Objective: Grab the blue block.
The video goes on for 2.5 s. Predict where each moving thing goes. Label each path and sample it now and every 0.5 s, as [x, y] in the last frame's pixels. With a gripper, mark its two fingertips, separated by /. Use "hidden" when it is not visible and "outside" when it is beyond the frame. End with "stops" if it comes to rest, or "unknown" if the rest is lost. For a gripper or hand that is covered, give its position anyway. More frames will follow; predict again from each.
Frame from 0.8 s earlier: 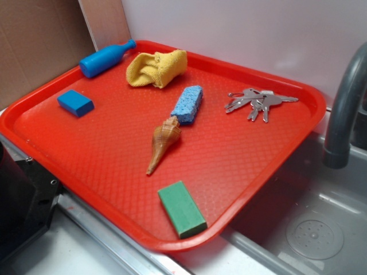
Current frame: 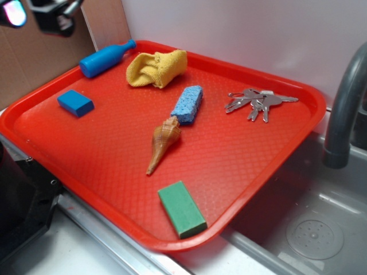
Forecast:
blue block: [76, 103] [76, 103] [76, 103] [58, 79] [41, 54] [23, 30]
robot's right gripper: [23, 27]/[63, 33] [24, 52]/[68, 40] [42, 78]/[80, 61] [58, 106]/[94, 95] [57, 92]/[86, 85] [29, 26]/[59, 24]

